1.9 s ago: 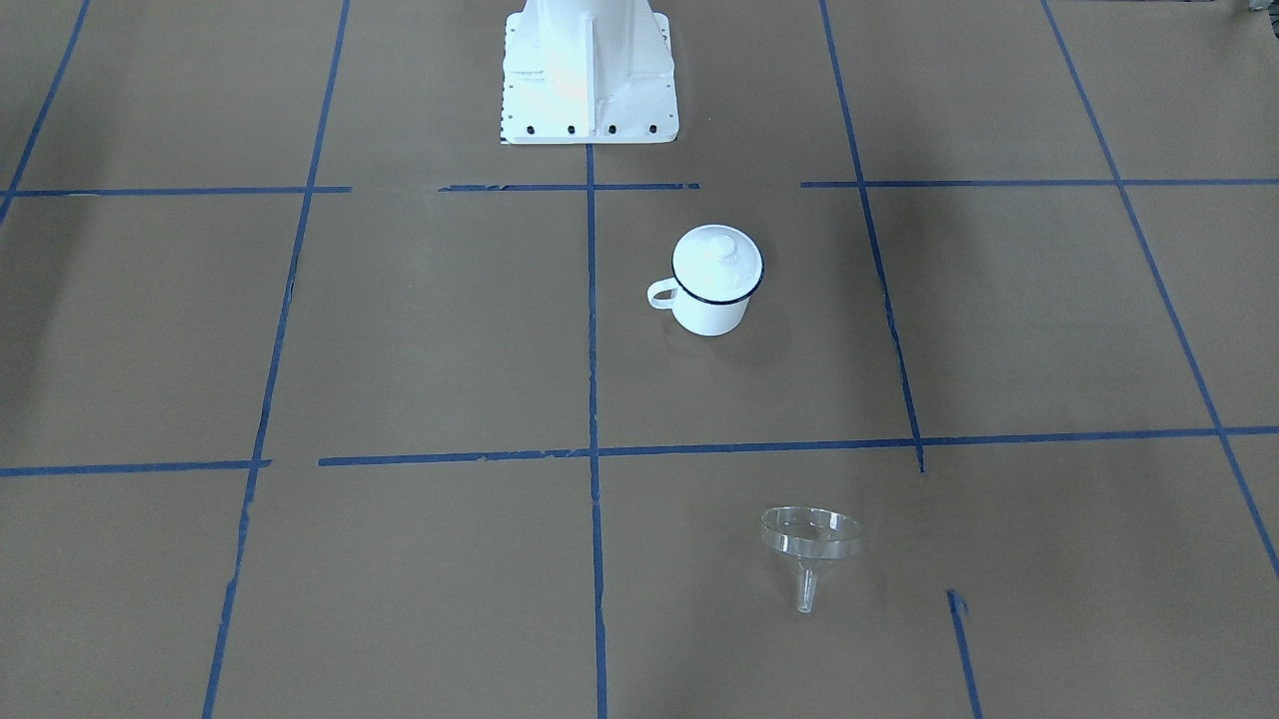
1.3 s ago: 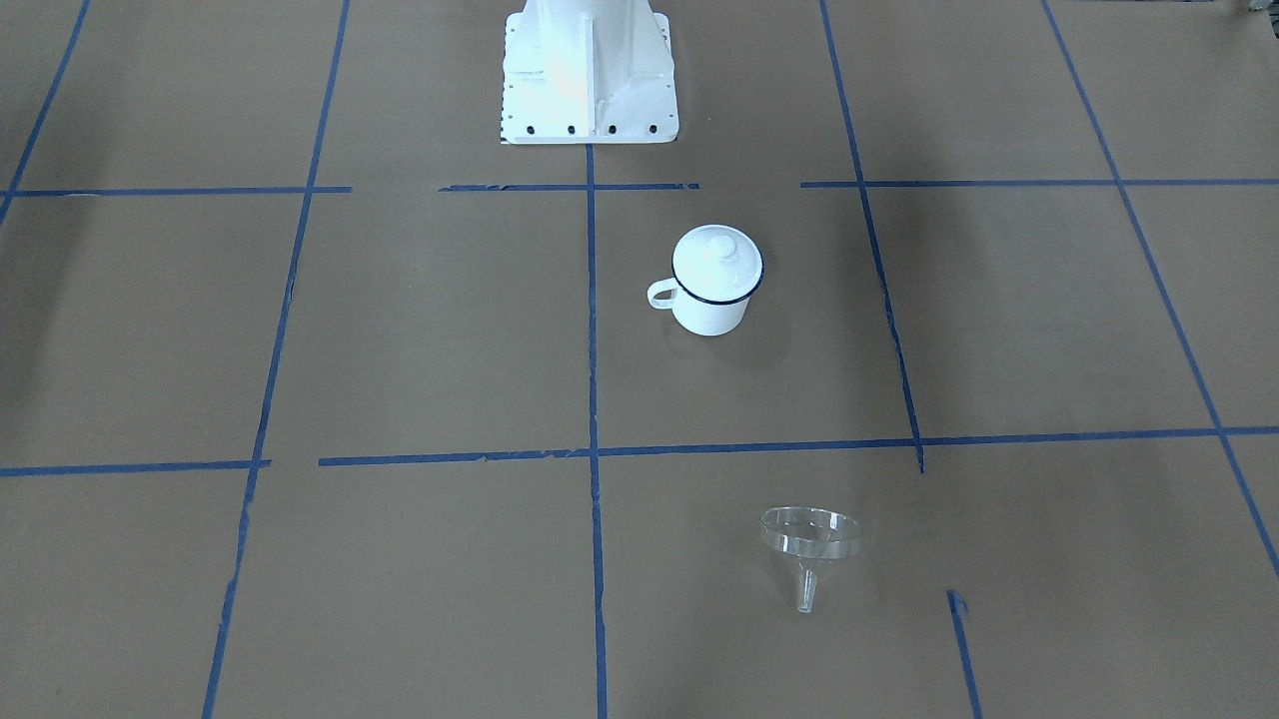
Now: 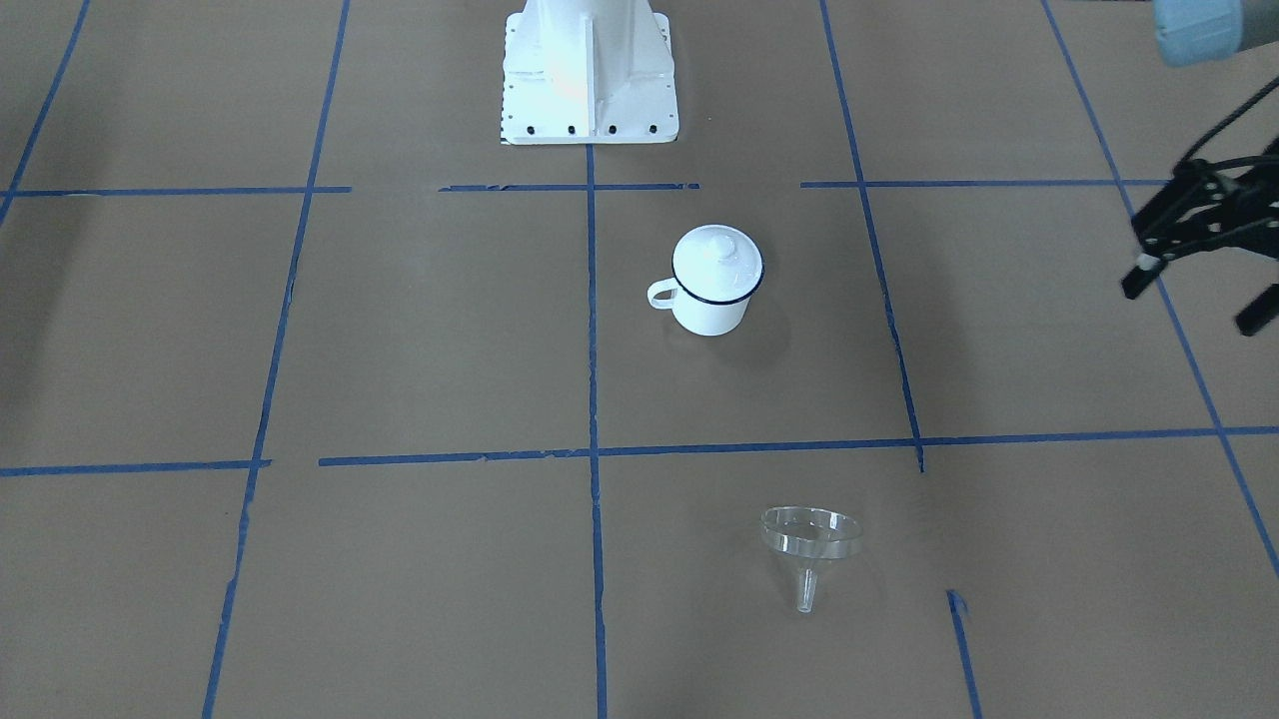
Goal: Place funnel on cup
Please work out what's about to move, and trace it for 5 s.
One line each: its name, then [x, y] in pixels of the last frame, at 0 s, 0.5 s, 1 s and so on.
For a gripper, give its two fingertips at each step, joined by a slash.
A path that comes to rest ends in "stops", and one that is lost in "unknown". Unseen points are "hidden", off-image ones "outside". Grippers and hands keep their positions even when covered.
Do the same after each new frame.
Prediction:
white round lid: [717, 260] [717, 260] [717, 260] [717, 260] [717, 260] [717, 260] [717, 260] [738, 248] [763, 233] [787, 227] [805, 257]
robot's left gripper: [1243, 327]/[1135, 293] [927, 281]/[849, 263] [784, 242]/[710, 244] [760, 239]/[689, 247] [761, 241]/[690, 250] [754, 244]/[694, 251] [745, 248]/[703, 253] [744, 249]/[705, 253] [741, 242]/[714, 245] [834, 198]/[802, 197] [929, 220]/[897, 216]

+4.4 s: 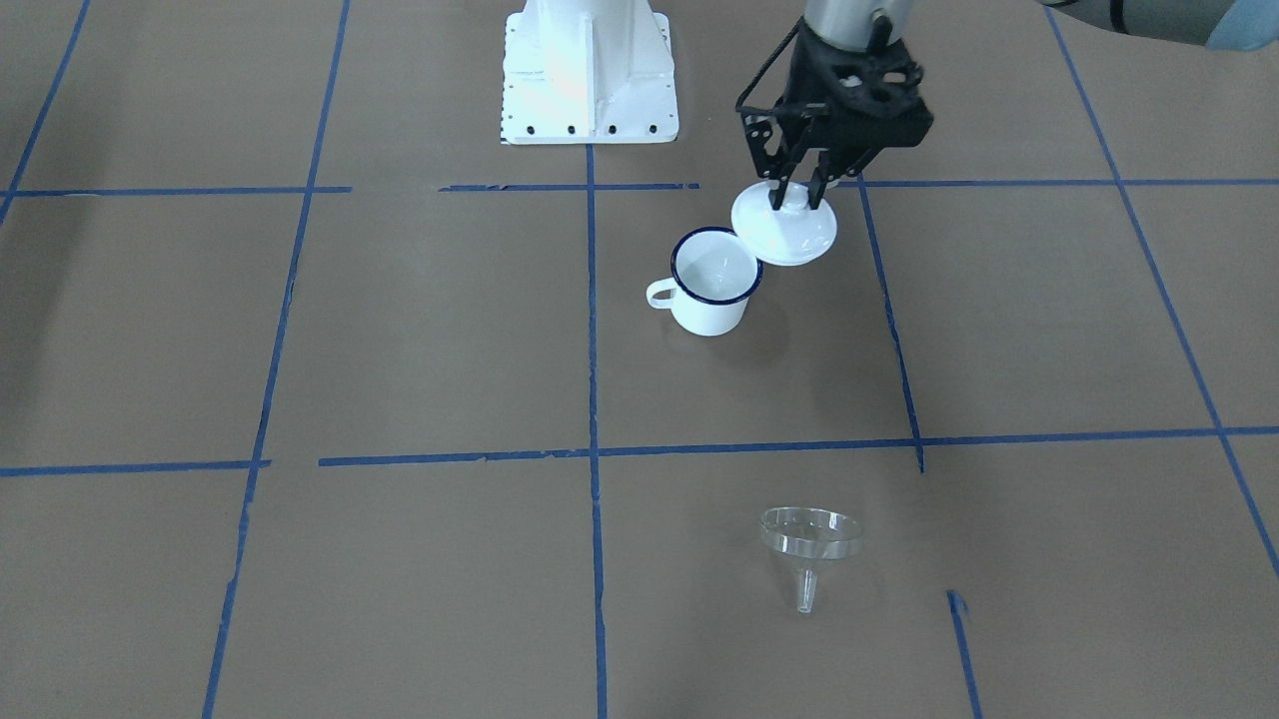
white round lid: [783, 222] [802, 252] [820, 281] [837, 310] stops
robot's left gripper: [804, 207]/[774, 207] [926, 207]/[894, 203] [904, 291]/[876, 287] [857, 304]/[832, 299] [851, 302]/[827, 297] [856, 295]/[806, 287] [829, 298]/[768, 307] [771, 394]/[747, 420] [768, 477]/[772, 511] [820, 528]/[840, 565] [819, 547]/[831, 572]

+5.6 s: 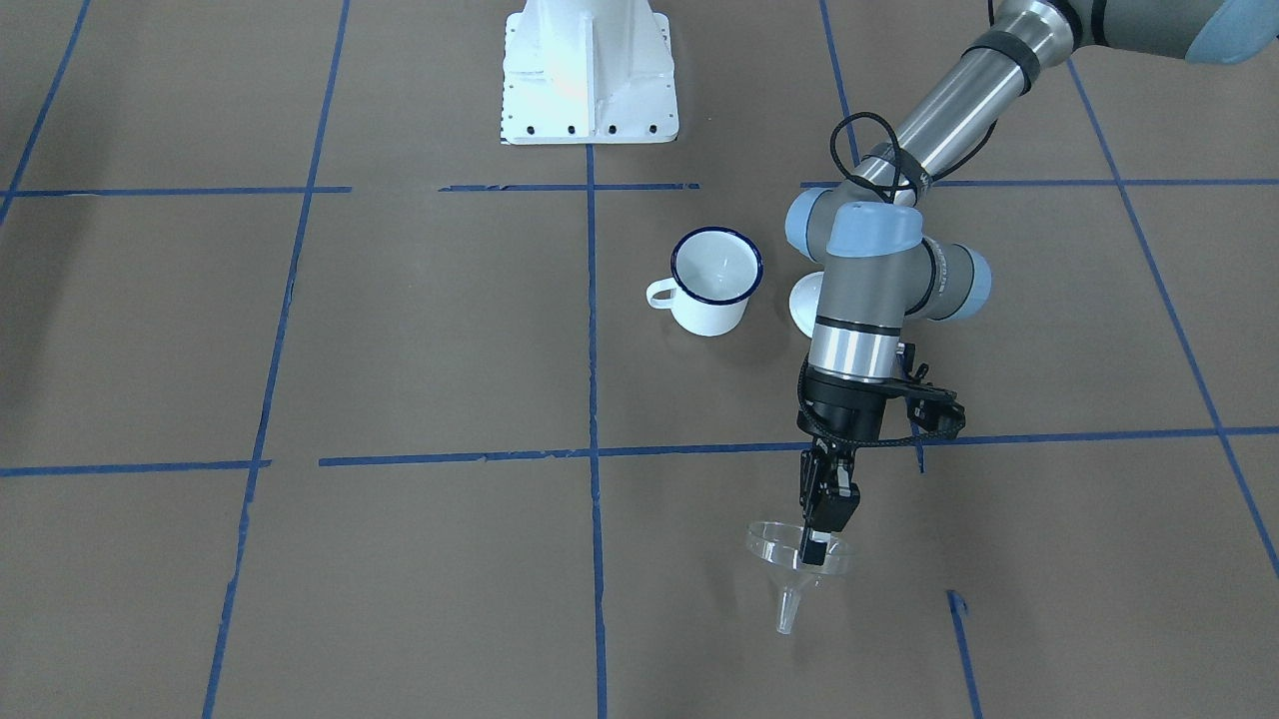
clear funnel: [795, 561] [718, 470] [703, 310] [709, 241] [726, 223] [743, 204] [732, 227] [720, 250] stops
robot's left gripper: [810, 558]/[810, 559] [727, 468]/[727, 469] [666, 273]/[664, 273] [702, 196]/[699, 197] [716, 191]/[713, 192] [693, 225]/[690, 226] [689, 246]/[687, 247] [683, 261]/[681, 262] [679, 265]/[677, 265] [685, 272]/[682, 274] [722, 252]/[660, 269]

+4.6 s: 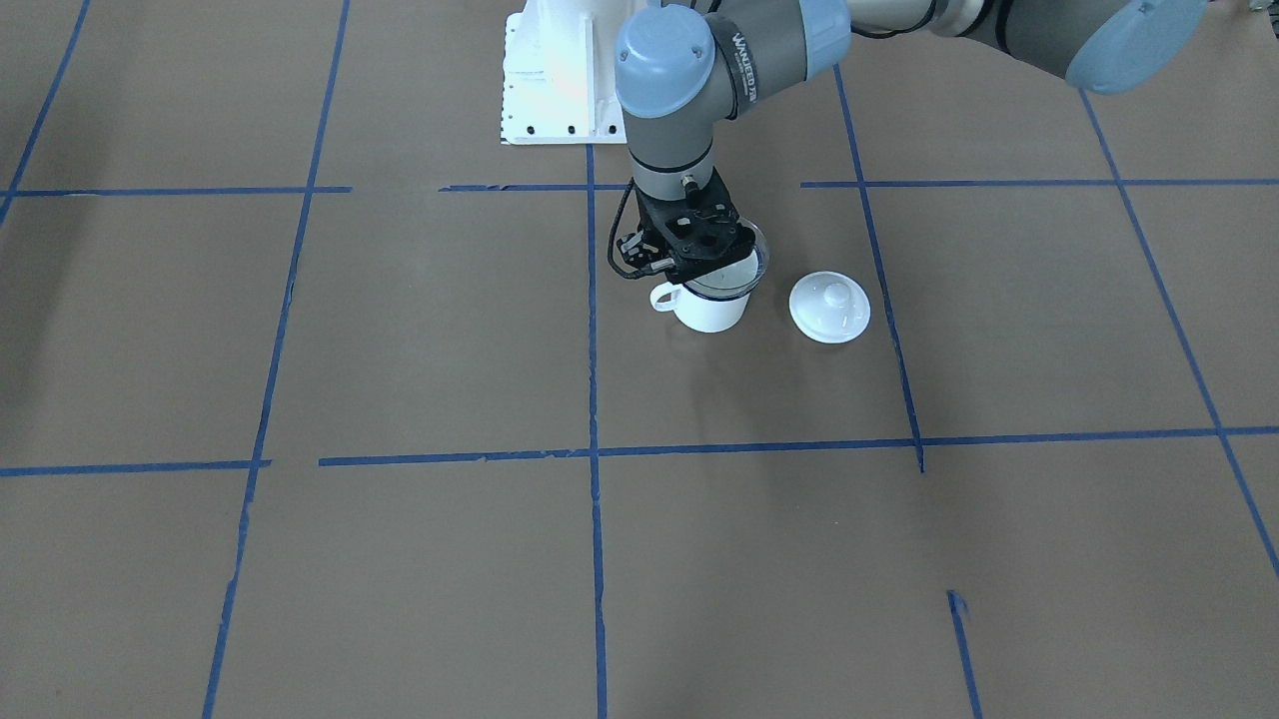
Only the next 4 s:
robot's left gripper: [688, 272]/[681, 275] [730, 247]/[663, 263] [895, 255]/[810, 245] [1224, 295]/[1129, 275] outside/[1275, 232] outside outside stops

